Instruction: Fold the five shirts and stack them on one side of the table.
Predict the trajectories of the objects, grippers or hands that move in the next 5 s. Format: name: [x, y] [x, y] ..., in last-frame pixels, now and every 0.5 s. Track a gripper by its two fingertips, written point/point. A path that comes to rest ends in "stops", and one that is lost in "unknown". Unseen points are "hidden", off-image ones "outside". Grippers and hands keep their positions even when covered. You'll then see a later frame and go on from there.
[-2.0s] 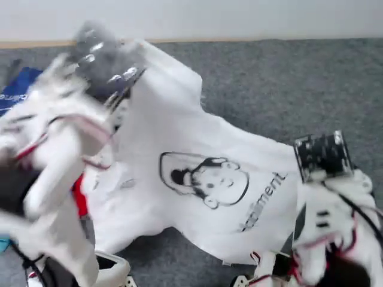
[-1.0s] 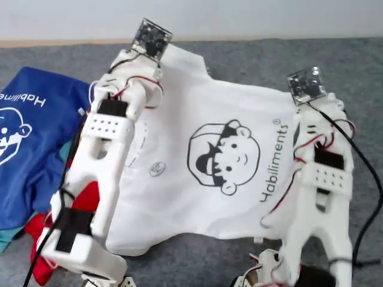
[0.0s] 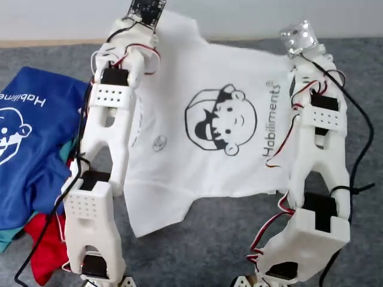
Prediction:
white T-shirt: [206, 121] [206, 143] [206, 162] [205, 168] stops
left gripper: [143, 39]/[147, 41] [137, 80]/[141, 82] [133, 119]/[136, 121] [131, 152]/[134, 154] [127, 169]/[131, 172] [122, 174]/[128, 181] [117, 180]/[126, 189] [109, 183]/[120, 194] [87, 180]/[99, 184] [83, 181]/[95, 182] [83, 181]/[95, 182]
right gripper: [300, 74]/[297, 75] [298, 104]/[295, 106] [296, 133]/[292, 135] [295, 149]/[291, 152] [295, 155]/[291, 158] [296, 152]/[289, 156] [298, 150]/[288, 155] [295, 148]/[282, 153] [273, 147]/[256, 151] [270, 153]/[253, 153] [276, 170]/[267, 168]

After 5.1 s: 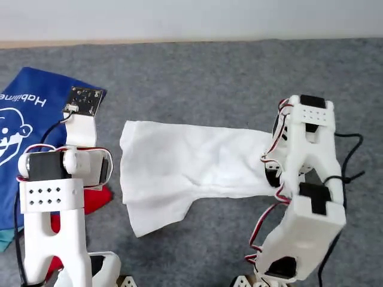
right gripper: [277, 174]/[271, 172] [285, 179]/[280, 177] [294, 185]/[289, 182] [302, 190]/[299, 187] [305, 179]/[299, 174] [308, 168]/[300, 160] [302, 155]/[289, 148] [289, 140]/[275, 137] [287, 131]/[273, 129] [289, 124]/[273, 123] [280, 122]/[264, 123]

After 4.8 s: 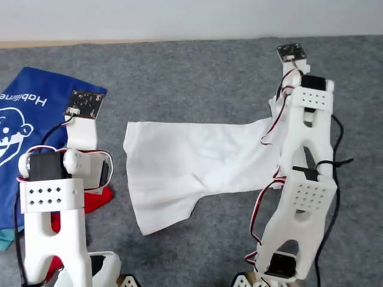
left gripper: [83, 183]/[95, 184] [83, 183]/[95, 184] [83, 183]/[95, 184] [86, 180]/[98, 181] [102, 166]/[114, 168] [118, 151]/[131, 154] [130, 140]/[143, 143] [126, 141]/[137, 144] [126, 135]/[138, 138] [122, 124]/[133, 126] [58, 143]/[69, 139]
right gripper: [290, 120]/[274, 120] [265, 126]/[249, 127] [247, 128]/[231, 131] [241, 124]/[225, 129] [255, 125]/[239, 128] [268, 125]/[253, 127] [280, 126]/[265, 127] [285, 133]/[271, 131] [294, 123]/[280, 122] [294, 113]/[279, 113] [247, 133]/[232, 140]

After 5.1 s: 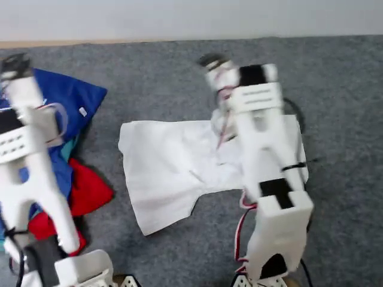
left gripper: [42, 148]/[53, 143] [16, 182]/[25, 174] [14, 184]/[23, 176] [12, 186]/[21, 178] [11, 187]/[20, 179] [11, 187]/[20, 179] [11, 187]/[20, 179] [14, 184]/[23, 176] stops
right gripper: [236, 139]/[220, 146] [165, 173]/[154, 178] [155, 177]/[146, 181] [145, 181]/[137, 185] [142, 185]/[136, 189] [144, 193]/[139, 197] [148, 191]/[144, 194] [150, 187]/[146, 190] [152, 188]/[148, 191] [159, 188]/[155, 191] [157, 183]/[153, 186]

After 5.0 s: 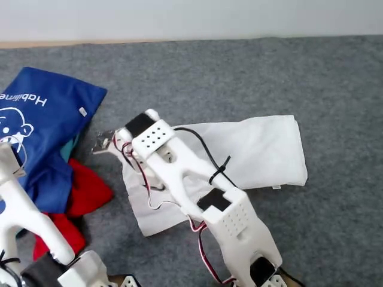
left gripper: [14, 184]/[23, 176] [14, 184]/[23, 176] [14, 184]/[23, 176] [14, 184]/[23, 176] [14, 184]/[23, 176] [14, 184]/[23, 177] [13, 188]/[22, 180] [7, 193]/[16, 185] stops
right gripper: [157, 183]/[153, 186] [178, 167]/[173, 170] [179, 165]/[173, 169] [178, 175]/[171, 179] [178, 202]/[169, 208] [171, 223]/[165, 232] [166, 225]/[163, 232] [163, 222]/[161, 226] [168, 188]/[165, 192] [170, 167]/[166, 171] [177, 162]/[170, 168]

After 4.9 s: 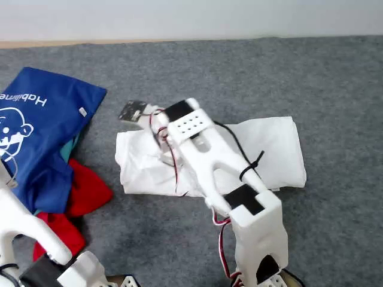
left gripper: [7, 193]/[16, 185] [10, 191]/[19, 183] [11, 190]/[20, 182] [11, 190]/[20, 182] [11, 189]/[20, 181] [11, 189]/[20, 181] [11, 189]/[20, 181] [11, 189]/[20, 181] [14, 187]/[23, 179] [20, 184]/[29, 177] [24, 180]/[33, 173]
right gripper: [177, 159]/[170, 166] [175, 172]/[168, 178] [175, 175]/[169, 180] [174, 161]/[169, 164] [161, 167]/[156, 171] [151, 179]/[146, 183] [158, 170]/[153, 173] [170, 173]/[165, 176] [191, 175]/[186, 178] [218, 162]/[213, 165] [258, 146]/[252, 147]

